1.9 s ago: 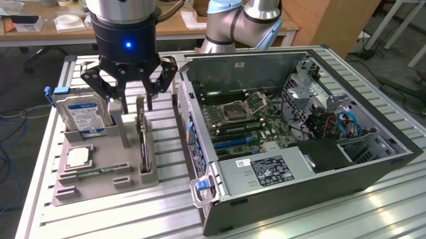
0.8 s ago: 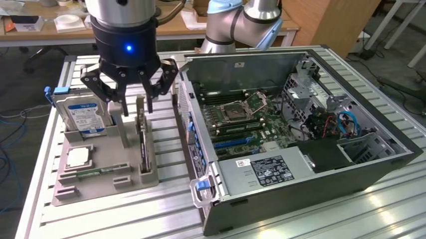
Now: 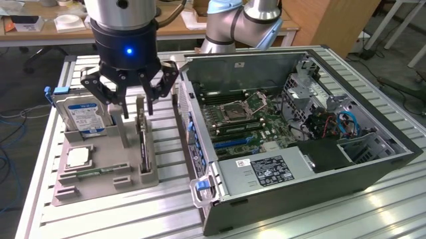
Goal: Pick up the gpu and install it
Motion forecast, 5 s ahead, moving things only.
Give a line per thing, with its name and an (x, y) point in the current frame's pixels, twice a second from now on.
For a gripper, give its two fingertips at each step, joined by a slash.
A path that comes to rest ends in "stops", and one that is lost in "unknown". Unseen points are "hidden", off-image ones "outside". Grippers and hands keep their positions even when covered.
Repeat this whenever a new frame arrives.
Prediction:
gripper: (149, 113)/(127, 116) (149, 114)/(127, 117) (149, 115)/(127, 118) (149, 117)/(128, 120) (149, 118)/(128, 122) (150, 119)/(128, 123) (150, 121)/(128, 124) (150, 122)/(129, 125) (150, 124)/(129, 127) stops

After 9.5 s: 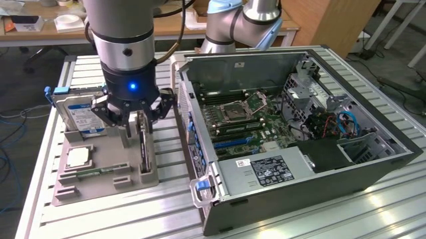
gripper: (149, 132)/(130, 135) (149, 133)/(130, 136) (149, 136)/(131, 139) (150, 135)/(131, 139) (150, 136)/(131, 140) (150, 137)/(131, 141) (150, 138)/(132, 141) (150, 139)/(132, 143) stops

